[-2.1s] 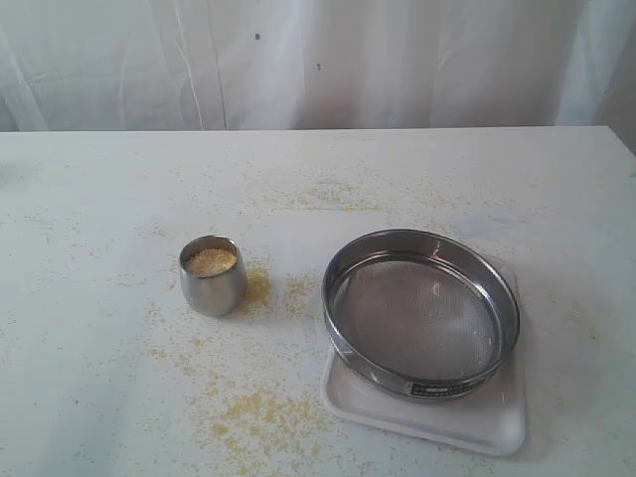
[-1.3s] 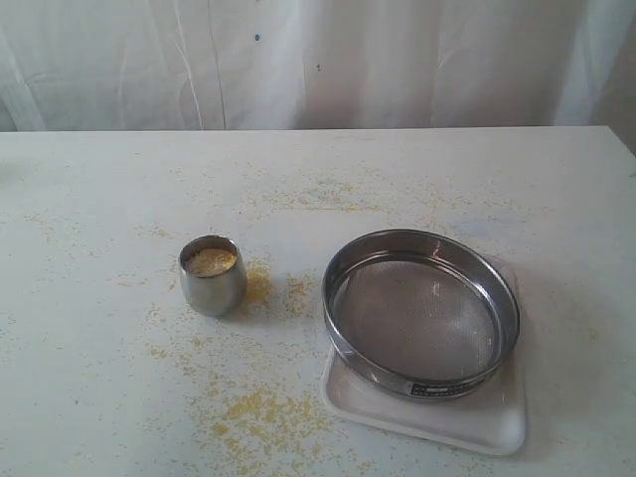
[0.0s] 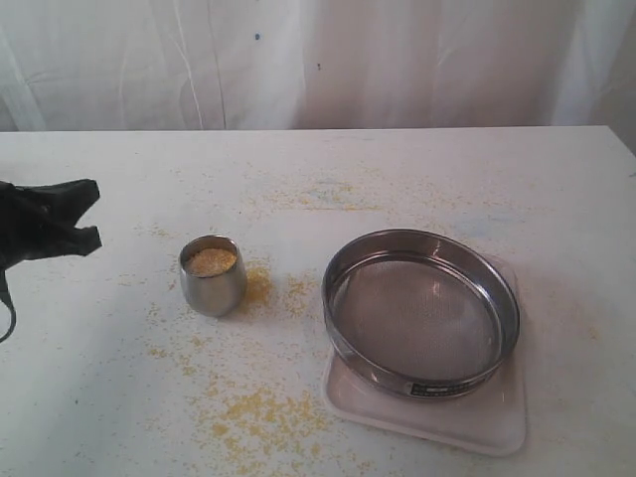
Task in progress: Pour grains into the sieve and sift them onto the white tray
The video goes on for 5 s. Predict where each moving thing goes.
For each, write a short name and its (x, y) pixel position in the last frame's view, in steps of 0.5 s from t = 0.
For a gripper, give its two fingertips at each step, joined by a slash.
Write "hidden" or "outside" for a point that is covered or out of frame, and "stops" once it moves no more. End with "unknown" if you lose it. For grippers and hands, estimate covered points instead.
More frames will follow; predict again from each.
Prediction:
small steel cup: (213, 276) (213, 276) (213, 276) (213, 276) (213, 275) (213, 272) (213, 268) (219, 260) (222, 255) (222, 253) (224, 247)
yellow grains: (212, 266) (212, 266) (212, 266) (212, 266) (212, 266) (212, 263) (212, 260) (217, 253) (220, 248) (221, 246) (223, 241)
robot's left gripper: (97, 184)/(99, 184) (138, 228)/(153, 245) (136, 224)/(178, 292) (152, 224)/(198, 287) (177, 211)/(217, 266) (199, 236)/(232, 295) (222, 233)/(252, 292) (231, 241)/(261, 296) (232, 245)/(257, 288) (232, 244)/(257, 287) (232, 235)/(259, 280)

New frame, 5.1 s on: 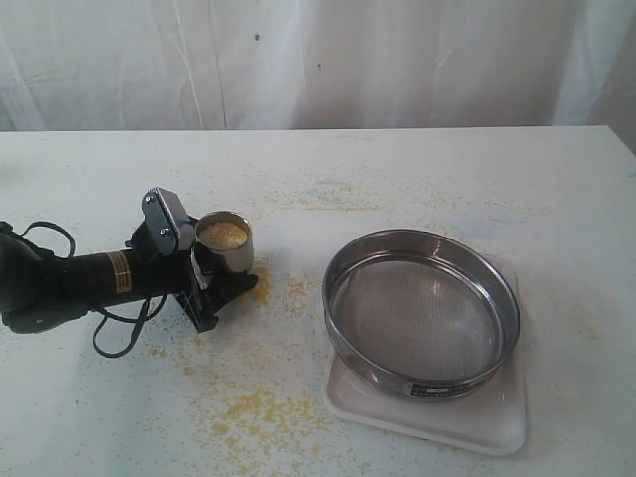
small steel cup: (225, 245) (241, 216) (261, 164) (322, 139) (408, 184) (423, 217) (407, 220) (404, 227) (407, 254) (422, 244) (436, 235)
yellow grains: (224, 240) (239, 209) (258, 155) (319, 129) (407, 175) (424, 211) (410, 216) (408, 222) (412, 256) (426, 248) (440, 240)
robot's left gripper: (233, 233)/(261, 278) (256, 196)/(288, 236) (272, 157)/(305, 193) (339, 132)/(373, 177) (422, 173)/(468, 225) (416, 207)/(466, 264) (391, 206)/(438, 263) (377, 218)/(437, 263) (385, 238)/(407, 313) (399, 231)/(401, 310) (433, 192)/(428, 270)

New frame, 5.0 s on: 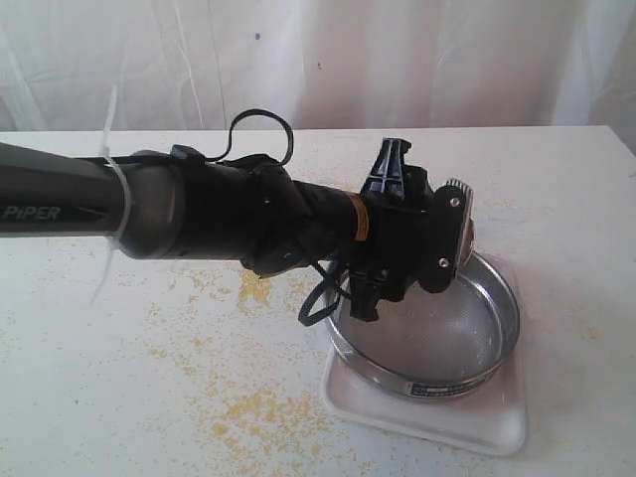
small steel cup: (436, 235) (429, 255) (433, 256) (434, 255) (437, 245) (432, 239) (398, 256) (397, 240) (413, 226) (427, 236) (510, 113)
yellow grains: (440, 240) (436, 273) (439, 299) (443, 329) (439, 341) (433, 347) (424, 347) (419, 344) stops
robot's left gripper: (433, 192)/(428, 270) (432, 227)/(406, 296) (441, 218)/(410, 285) (458, 211)/(416, 272) (455, 223)/(402, 273) (461, 208)/(399, 248) (438, 231)/(371, 255) (455, 201)/(383, 212) (461, 193)/(388, 204) (470, 201)/(402, 231) (499, 43)/(496, 138)

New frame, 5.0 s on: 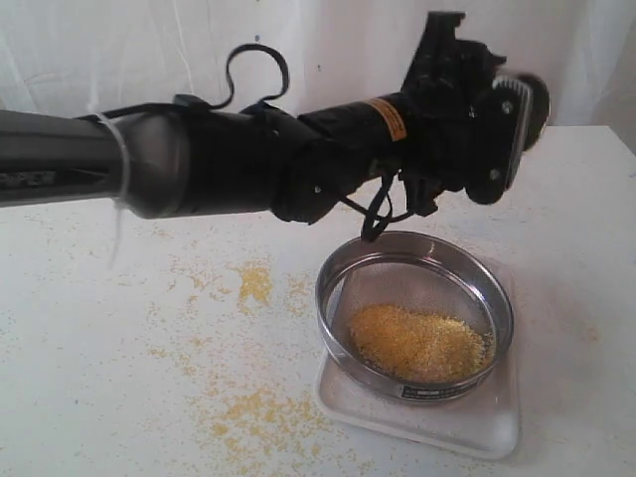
small steel cup: (510, 113) (337, 140) (291, 168) (245, 197) (220, 222) (223, 236) stops
robot's left gripper: (499, 43)/(496, 138) (313, 117)/(365, 180) (186, 150)/(250, 172) (192, 212)/(247, 222) (208, 210)/(261, 229) (215, 227)/(266, 249) (215, 230)/(265, 255) (208, 154)/(275, 198) (88, 95)/(106, 104) outside outside

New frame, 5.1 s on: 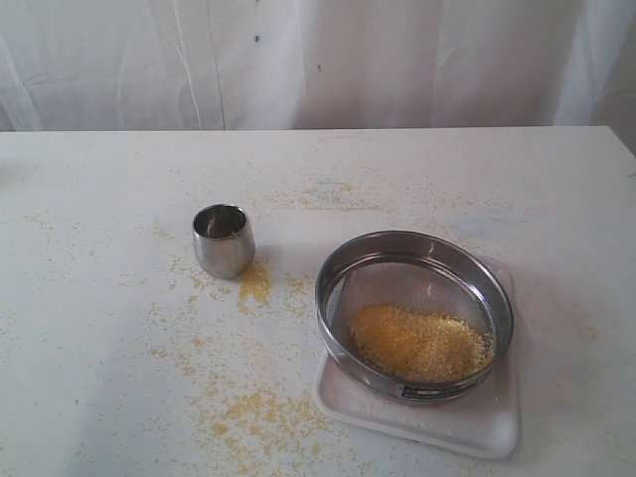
robot's right gripper: outside outside outside outside outside outside outside outside (603, 265)/(604, 265) (512, 259)/(524, 260) (472, 297)/(507, 301)

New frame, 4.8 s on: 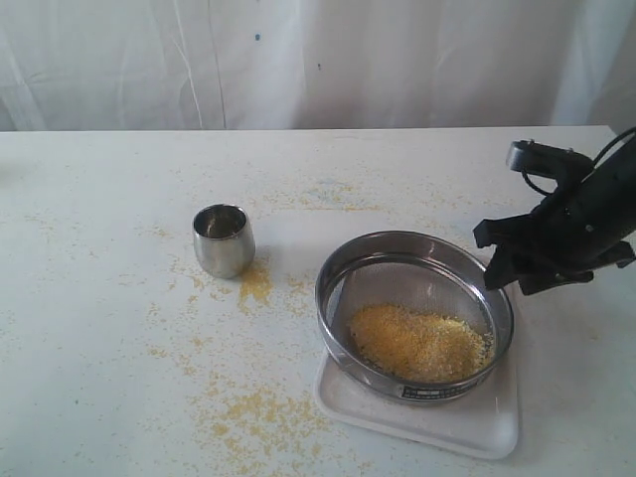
round metal sieve: (414, 316) (414, 316) (414, 316) (423, 326) (435, 290) (449, 288) (448, 294) (444, 311) (443, 311) (437, 305) (431, 310)
white tray: (420, 350) (420, 350) (420, 350) (426, 352) (439, 349) stops
yellow grains: (418, 343) (418, 343) (418, 343) (428, 352) (438, 320) (454, 319) (452, 320) (447, 333) (444, 331) (439, 328) (434, 329)
robot's right gripper: (485, 284)/(521, 289) (470, 309)/(503, 312) (475, 313)/(506, 315) (490, 324)/(497, 324) (506, 289)/(509, 289) (521, 275)/(525, 275) (516, 281)/(520, 281) (512, 292)/(516, 292) (514, 299)/(518, 299) (516, 314)/(520, 314) (506, 312)/(510, 312)

